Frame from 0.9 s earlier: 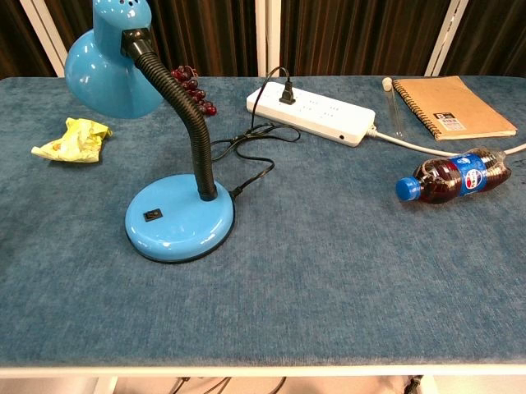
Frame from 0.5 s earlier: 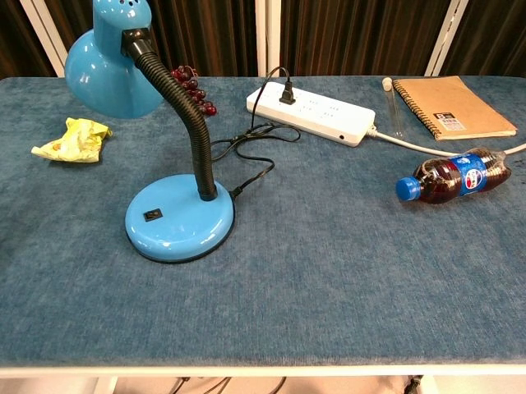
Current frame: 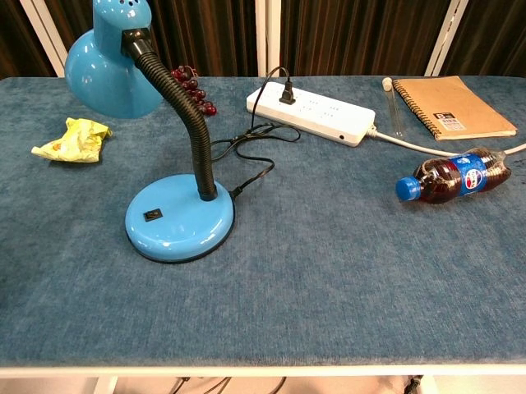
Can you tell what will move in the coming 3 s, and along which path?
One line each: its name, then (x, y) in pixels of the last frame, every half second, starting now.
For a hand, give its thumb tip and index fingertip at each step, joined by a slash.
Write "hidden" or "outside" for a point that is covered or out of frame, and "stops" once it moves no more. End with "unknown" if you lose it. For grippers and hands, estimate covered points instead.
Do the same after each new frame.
robot hand: outside (0, 213)/(58, 132) (51, 248)/(114, 177) (84, 271)/(149, 209) (86, 275)/(151, 216) (85, 275)/(149, 217) outside

